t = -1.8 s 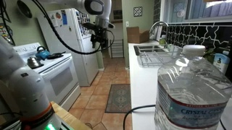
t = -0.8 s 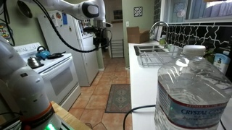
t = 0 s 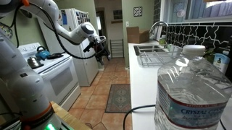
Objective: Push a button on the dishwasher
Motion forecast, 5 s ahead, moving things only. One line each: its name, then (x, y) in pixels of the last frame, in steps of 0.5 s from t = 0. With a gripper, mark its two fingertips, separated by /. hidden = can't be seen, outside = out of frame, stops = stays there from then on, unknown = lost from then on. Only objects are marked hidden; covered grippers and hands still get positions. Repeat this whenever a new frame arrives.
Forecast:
gripper: (110, 61)/(104, 65) (112, 69)/(105, 73) (112, 70)/(105, 73) (112, 73)/(105, 77) (118, 76)/(112, 82) (122, 81)/(120, 83) (125, 82)/(125, 82) (126, 83)/(126, 83) (127, 82)/(127, 82) (128, 83)/(128, 83) (130, 83)/(130, 83)

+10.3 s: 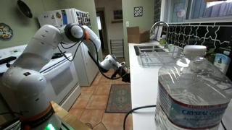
gripper: (132, 83)/(132, 83) (132, 84)/(132, 84) (133, 84)/(132, 84) (134, 84)/(133, 84) (135, 84)/(135, 84) (134, 84)/(134, 84) (130, 83)/(130, 83) (121, 79)/(121, 79) (118, 69)/(113, 70) (115, 62)/(107, 63) (114, 61)/(106, 62)

